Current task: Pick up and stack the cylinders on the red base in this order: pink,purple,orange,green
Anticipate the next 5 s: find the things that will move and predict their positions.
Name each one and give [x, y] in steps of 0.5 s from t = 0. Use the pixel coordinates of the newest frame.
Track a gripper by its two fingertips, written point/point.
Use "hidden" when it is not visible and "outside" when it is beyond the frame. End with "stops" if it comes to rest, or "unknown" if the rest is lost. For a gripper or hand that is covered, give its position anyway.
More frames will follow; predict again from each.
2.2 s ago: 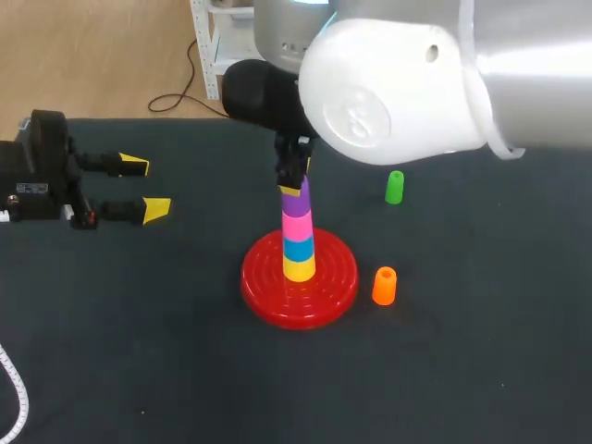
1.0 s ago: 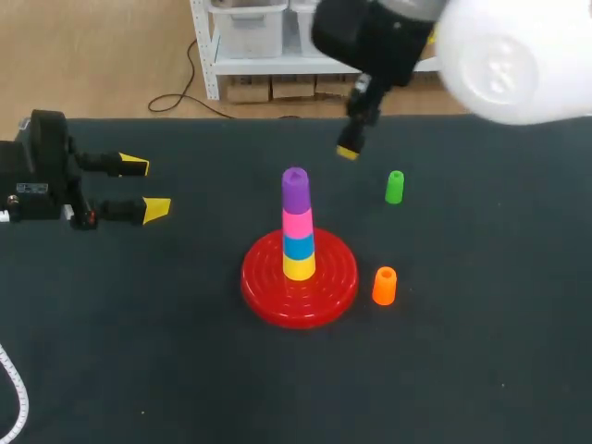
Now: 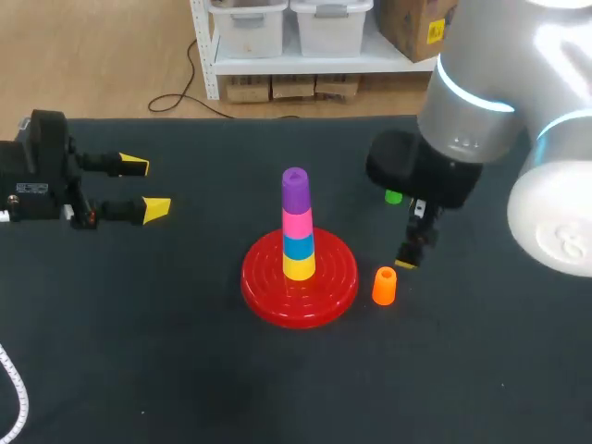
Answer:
orange cylinder: [385, 286] [385, 286] [385, 286] [385, 286] [385, 286] [385, 286] [385, 286] [385, 287] [383, 272] [372, 212] [347, 159]
robot's right gripper: [405, 260]/[417, 211] [410, 291]/[419, 241] [406, 297]/[415, 247] [407, 310]/[412, 260] [396, 306]/[399, 255] [388, 299]/[393, 253] [384, 285]/[386, 262] [386, 284]/[388, 265] [385, 274]/[386, 260] [375, 209]/[376, 194] [350, 149]/[349, 133]

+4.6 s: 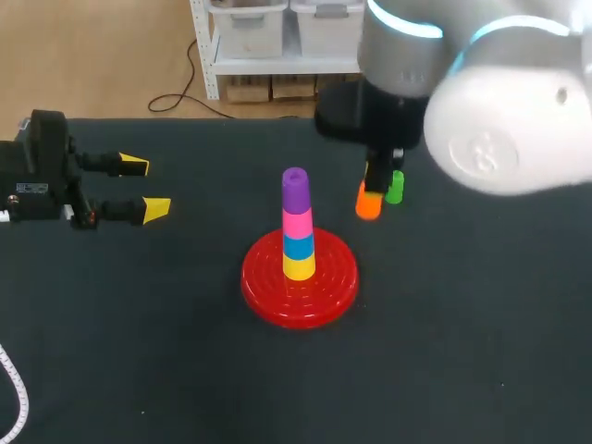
orange cylinder: [370, 198] [341, 149] [316, 147] [294, 148] [290, 159] [291, 161] stops
robot's right gripper: [372, 195]/[373, 180] [343, 142]/[342, 127] [311, 131]/[309, 115] [293, 140]/[291, 125] [291, 150]/[288, 136] [293, 150]/[291, 136] [294, 147]/[291, 133] [295, 157]/[293, 143] [296, 160]/[295, 146] [289, 145]/[286, 115] [382, 135]/[392, 88]

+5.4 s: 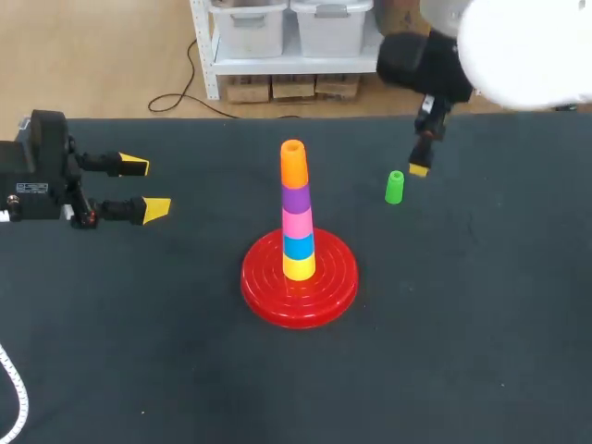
green cylinder: [395, 187] [395, 187] [395, 187] [395, 187] [395, 187] [395, 187] [395, 186] [395, 186] [388, 146] [380, 95] [352, 63]
robot's right gripper: [419, 171]/[434, 129] [411, 194]/[427, 156] [400, 176]/[417, 140] [400, 176]/[416, 141] [402, 180]/[421, 146] [396, 185]/[412, 157] [397, 182]/[403, 171] [396, 181]/[401, 173] [398, 149]/[401, 140] [382, 83]/[382, 74] [355, 51]/[352, 42]

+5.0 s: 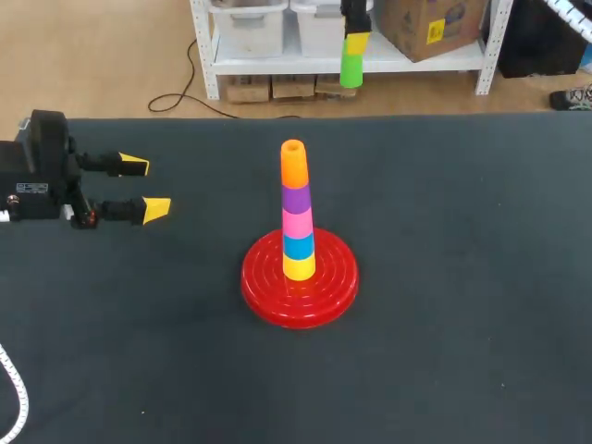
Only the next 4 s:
green cylinder: [352, 63] [327, 95] [309, 111] [293, 124] [290, 127] [291, 125] [294, 129] stops
robot's right gripper: [355, 51]/[352, 42] [330, 81]/[325, 72] [313, 97]/[307, 88] [296, 111]/[290, 100] [293, 117]/[287, 105] [295, 116]/[289, 102] [300, 121]/[294, 107] [301, 122]/[295, 108] [298, 126]/[291, 113]

